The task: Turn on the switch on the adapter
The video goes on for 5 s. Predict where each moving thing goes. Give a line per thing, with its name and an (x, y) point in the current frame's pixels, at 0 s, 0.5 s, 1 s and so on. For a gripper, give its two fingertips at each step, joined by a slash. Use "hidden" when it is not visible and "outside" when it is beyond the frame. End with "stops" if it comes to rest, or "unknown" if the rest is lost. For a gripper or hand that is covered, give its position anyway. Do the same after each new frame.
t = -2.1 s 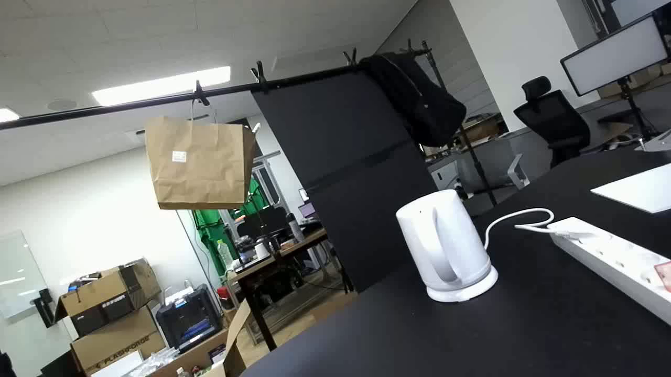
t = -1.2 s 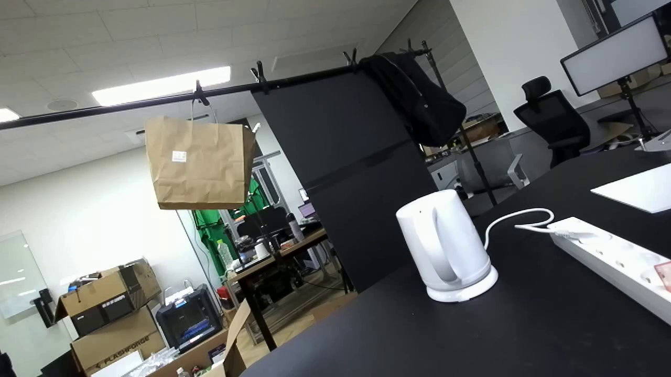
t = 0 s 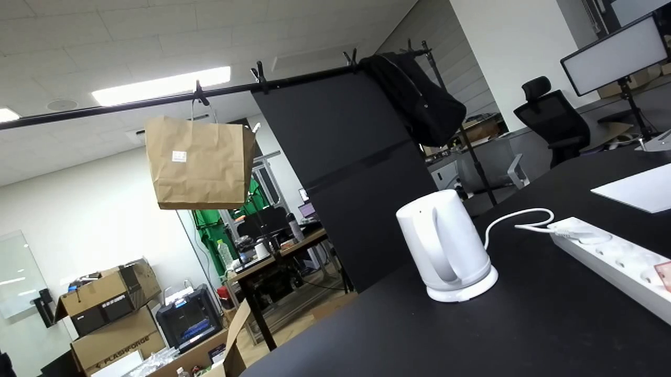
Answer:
black two-finger gripper: outside (625, 63)/(639, 58) (602, 93)/(615, 88) (595, 126)/(606, 122) (623, 147)/(633, 143) (641, 152)/(653, 149) (644, 154)/(656, 150) (646, 155)/(659, 151) (661, 168)/(669, 164) outside outside

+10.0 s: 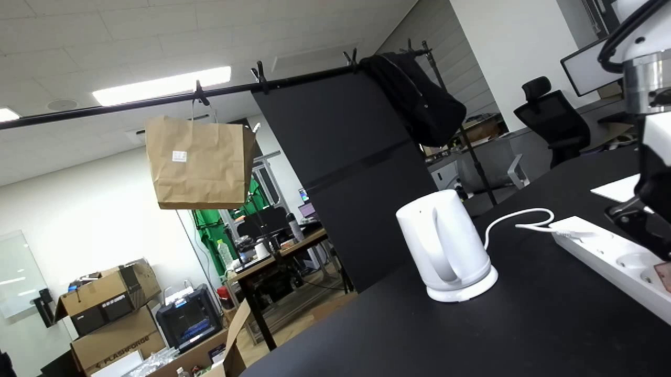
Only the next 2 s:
black two-finger gripper: outside outside outside (650, 239)/(664, 238) (637, 228)/(670, 219)

